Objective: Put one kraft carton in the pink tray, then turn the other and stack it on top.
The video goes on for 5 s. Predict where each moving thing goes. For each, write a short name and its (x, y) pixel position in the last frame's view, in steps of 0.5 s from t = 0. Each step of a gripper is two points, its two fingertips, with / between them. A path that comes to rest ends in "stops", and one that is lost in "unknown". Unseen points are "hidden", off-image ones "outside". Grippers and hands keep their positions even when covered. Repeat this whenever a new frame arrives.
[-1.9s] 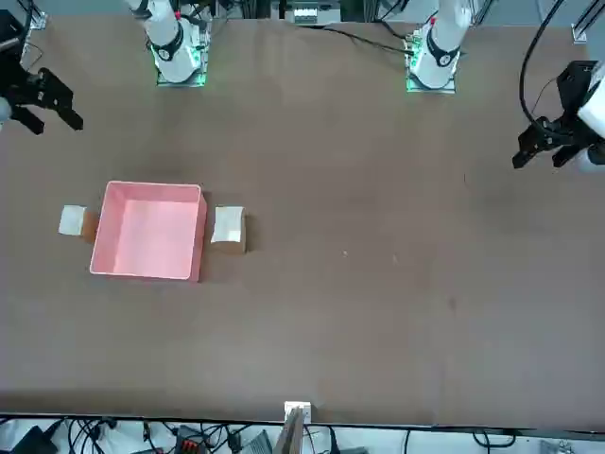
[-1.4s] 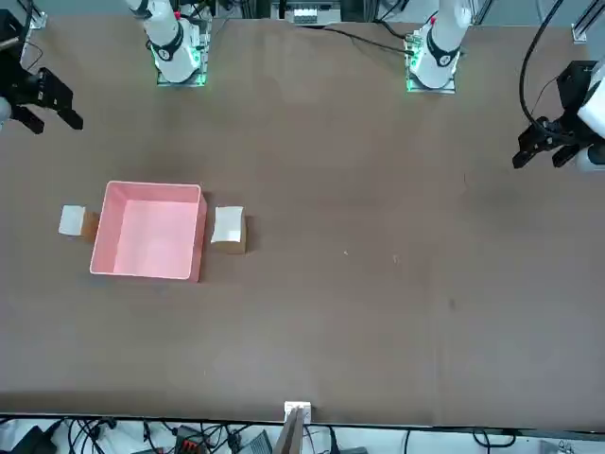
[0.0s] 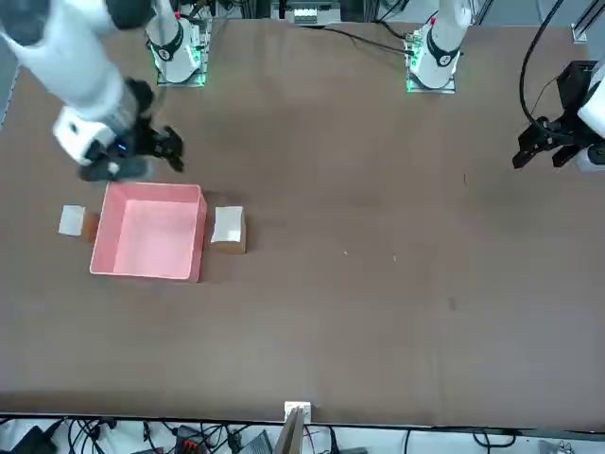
larger kraft carton with white top: (229, 230) (229, 230) (229, 230) (229, 230) hidden hidden hidden (133, 220) (128, 214) (125, 208) (128, 213)
left gripper: (181, 170)/(151, 170) (212, 190)/(180, 190) (243, 209)/(209, 209) (250, 220)/(217, 220) (247, 224)/(215, 224) (243, 229)/(212, 229) (216, 221)/(186, 226) (167, 204)/(140, 224) (131, 190)/(111, 217) (125, 188)/(108, 209) (126, 193)/(111, 206)

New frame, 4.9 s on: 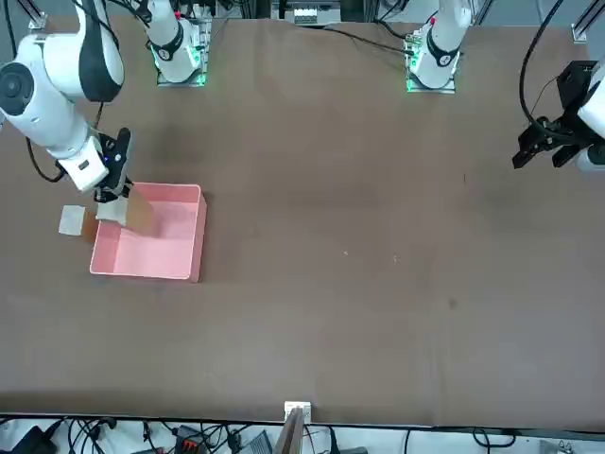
larger kraft carton with white top: (127, 211) (134, 218) (141, 226) (142, 229) (142, 225) stops
left gripper: (124, 191)/(109, 204) (132, 197)/(118, 210) (140, 204)/(126, 216) (143, 207)/(130, 220) (139, 195)/(127, 223) (114, 181)/(98, 214) (82, 171)/(56, 202) (66, 187)/(34, 201) (72, 210)/(42, 213) (77, 225)/(51, 223) (86, 231)/(62, 227)

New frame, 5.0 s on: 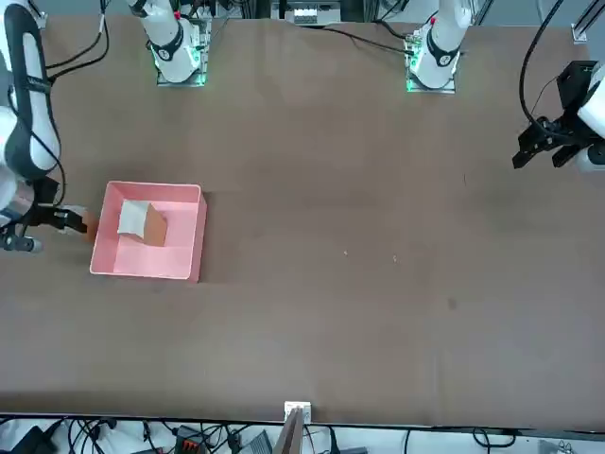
smaller kraft carton with white top: (79, 223) (79, 223) (79, 223) (79, 223) (79, 223) (77, 224) (68, 223) (61, 212) (67, 200) (95, 199) (114, 207)
left gripper: (86, 231)/(62, 227) (88, 229)/(66, 225) (89, 227)/(70, 223) (91, 225)/(74, 220) (92, 227)/(77, 222) (90, 228)/(76, 222) (78, 222)/(63, 217) (71, 202)/(52, 203) (77, 181)/(52, 191) (102, 180)/(77, 191) (117, 188)/(95, 198)

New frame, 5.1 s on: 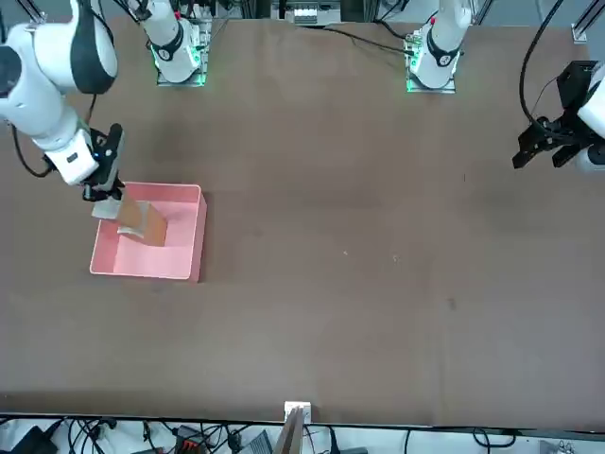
smaller kraft carton with white top: (118, 209) (122, 212) (132, 216) (139, 220) stops
left gripper: (120, 191)/(98, 201) (124, 194)/(104, 202) (128, 190)/(115, 206) (121, 175)/(111, 207) (101, 160)/(79, 196) (77, 146)/(38, 174) (68, 139)/(23, 148) (72, 136)/(32, 131) (77, 137)/(39, 131) (82, 139)/(44, 135) (87, 141)/(49, 139)

